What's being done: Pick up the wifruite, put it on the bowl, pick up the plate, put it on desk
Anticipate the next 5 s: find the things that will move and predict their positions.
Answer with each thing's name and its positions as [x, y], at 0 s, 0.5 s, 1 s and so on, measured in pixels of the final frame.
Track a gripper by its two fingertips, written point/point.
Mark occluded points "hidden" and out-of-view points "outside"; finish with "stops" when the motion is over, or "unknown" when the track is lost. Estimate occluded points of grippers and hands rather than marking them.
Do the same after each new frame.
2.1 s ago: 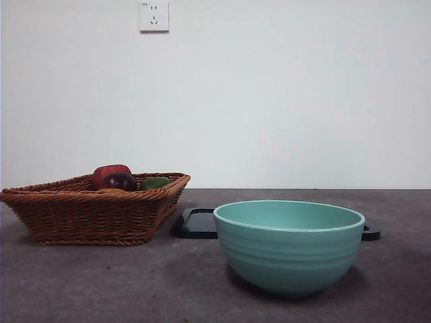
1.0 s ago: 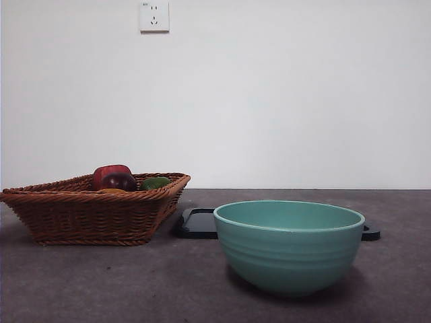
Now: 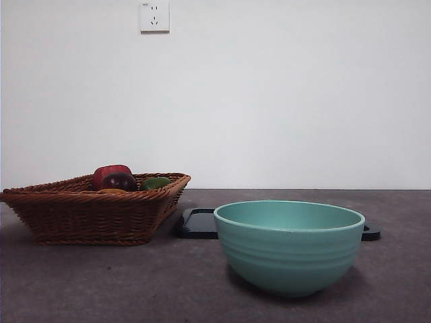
orange fruit: [110, 208] [110, 208] [110, 208] [110, 208] [110, 208] [110, 208] [110, 208] [110, 208] [107, 202] [104, 151] [171, 66]
left gripper: outside outside outside outside outside outside [18, 137]/[89, 99] [57, 174]/[122, 165] [77, 205]/[133, 204] [85, 155]/[133, 162] [140, 69]/[211, 83]

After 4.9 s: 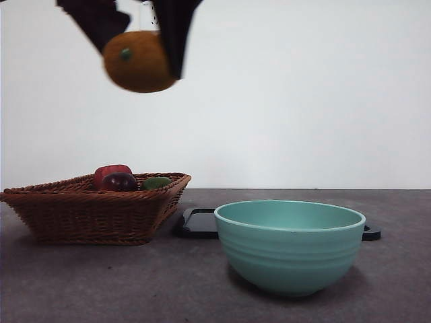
orange fruit: [140, 61] [270, 104] [290, 208] [282, 225] [284, 239] [286, 245] stops
left gripper: [109, 59]/[177, 79] [237, 120]/[316, 120] [259, 215]/[329, 228] [251, 229]/[319, 238] [251, 240]/[323, 248] [249, 224]/[331, 232] [260, 148]/[335, 155] outside outside outside outside

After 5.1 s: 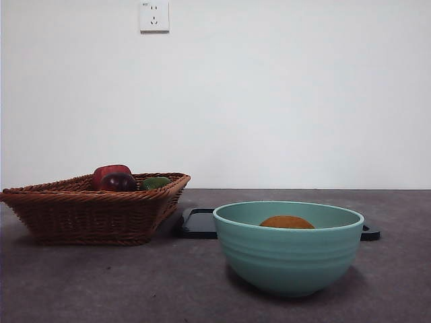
orange fruit: [286, 245] [286, 245] [286, 245] [286, 245] [282, 245] [277, 245] [275, 236] [272, 227] hidden hidden hidden
teal bowl: [288, 246] [288, 246] [288, 246] [288, 246] [288, 246] [289, 246] [286, 238] [280, 209] [270, 182] [264, 194] [268, 204]
right gripper: outside [357, 29]/[424, 88] [340, 145]/[414, 168] [324, 202]/[399, 210] [318, 231]/[390, 233] [325, 236]/[361, 235] [330, 226]/[341, 224] [322, 198]/[331, 196] [307, 173]/[313, 172] [297, 185]/[303, 184] [298, 195]/[307, 195]

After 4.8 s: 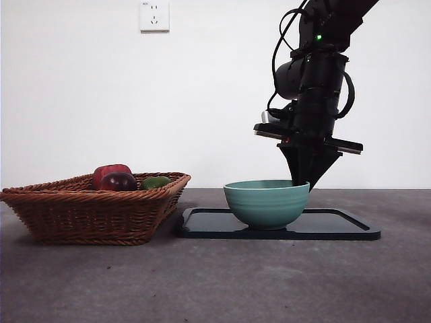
right gripper: [300, 195]/[306, 194] [297, 195]/[308, 195] [288, 172]/[335, 174] [293, 90]/[347, 96] outside outside outside outside outside outside outside

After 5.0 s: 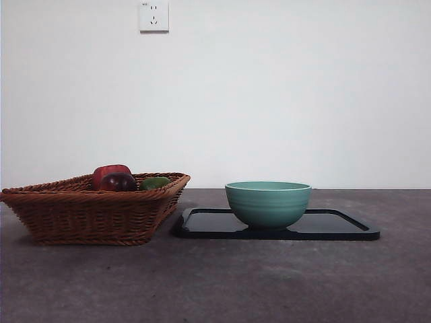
orange fruit: hidden hidden hidden hidden hidden [265, 183] [260, 99] [181, 80] [96, 74] [79, 151] [96, 194]
left gripper: outside [216, 114]/[298, 95] [233, 149]/[302, 138] [242, 183]/[305, 178] [243, 200]/[298, 198] [248, 183]/[286, 183] [241, 97]/[283, 100] [161, 73]/[208, 84] [74, 65]/[127, 81] [60, 146]/[107, 153] [79, 192]/[121, 194]

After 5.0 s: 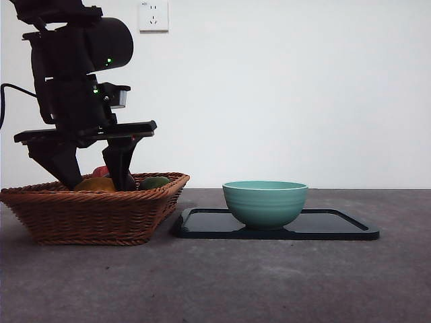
orange fruit: [96, 196] [102, 205] stops
teal bowl: [266, 205] [266, 205] [266, 205] [266, 205] [266, 205] [266, 205] [266, 205] [266, 205] [271, 192] [280, 174] [279, 206]
left gripper: [79, 194]/[122, 196] [69, 181]/[135, 180] outside outside outside outside outside outside outside outside outside
right gripper: outside outside outside outside outside [311, 97]/[381, 127] [277, 154]/[336, 168] [283, 188]/[317, 196] [298, 192]/[308, 195] [311, 169]/[318, 169] [312, 200]/[322, 199]

